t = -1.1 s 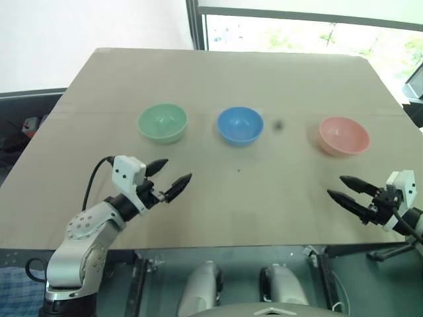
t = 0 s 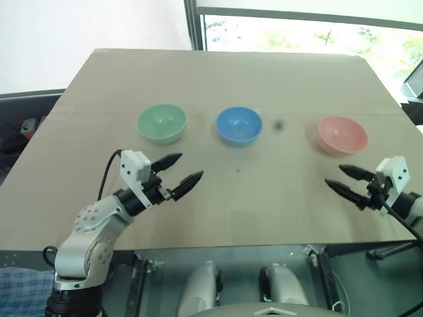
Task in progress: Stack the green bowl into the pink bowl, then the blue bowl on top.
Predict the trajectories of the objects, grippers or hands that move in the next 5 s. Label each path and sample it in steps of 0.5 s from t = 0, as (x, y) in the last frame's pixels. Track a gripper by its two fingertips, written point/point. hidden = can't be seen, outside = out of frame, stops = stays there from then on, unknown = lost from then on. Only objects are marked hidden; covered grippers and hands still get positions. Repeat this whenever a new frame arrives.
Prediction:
pink bowl: (343, 137) (343, 137) (327, 139) (307, 141) (275, 150) (252, 173) (250, 173) (246, 171) (254, 167) stops
green bowl: (162, 123) (162, 123) (162, 123) (162, 123) (162, 123) (162, 123) (162, 123) (162, 123) (162, 123) (162, 123) (175, 116)
left gripper: (182, 154)/(204, 171) (201, 144)/(219, 166) (200, 149)/(218, 171) (194, 154)/(213, 173) (183, 157)/(203, 174) (181, 158)/(200, 176) (184, 159)/(201, 179) (170, 149)/(190, 167) (155, 134)/(179, 149) (161, 119)/(183, 137) (178, 116)/(195, 132)
right gripper: (338, 166)/(325, 180) (348, 143)/(333, 158) (328, 148)/(315, 160) (305, 152)/(293, 162) (272, 164)/(264, 175) (245, 179)/(246, 201) (241, 153)/(242, 188) (242, 94)/(235, 131) (257, 94)/(244, 127) (277, 102)/(263, 135) (281, 104)/(267, 138)

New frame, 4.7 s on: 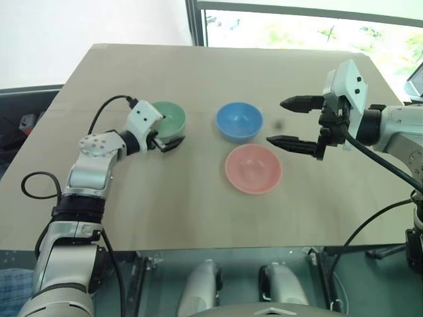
green bowl: (162, 123) (184, 111) (205, 99) (240, 125) (256, 157) (254, 165) (253, 165) (251, 166) (249, 169) stops
blue bowl: (239, 122) (239, 122) (239, 122) (239, 122) (239, 122) (239, 122) (237, 122) (234, 121) (230, 121) (228, 110) (230, 109)
left gripper: (165, 118)/(185, 137) (186, 115)/(201, 130) (207, 111)/(218, 122) (235, 143)/(240, 154) (255, 156)/(249, 178) (223, 128)/(226, 152) (179, 122)/(193, 141) (163, 129)/(179, 147) (149, 135)/(168, 152) (150, 134)/(169, 152) (163, 123)/(177, 144)
right gripper: (280, 104)/(266, 139) (281, 103)/(267, 138) (283, 102)/(267, 136) (283, 101)/(267, 136) (284, 100)/(267, 136) (274, 97)/(259, 129) (251, 99)/(240, 127) (234, 111)/(225, 136) (221, 125)/(215, 141) (218, 124)/(214, 132) (223, 124)/(216, 134)

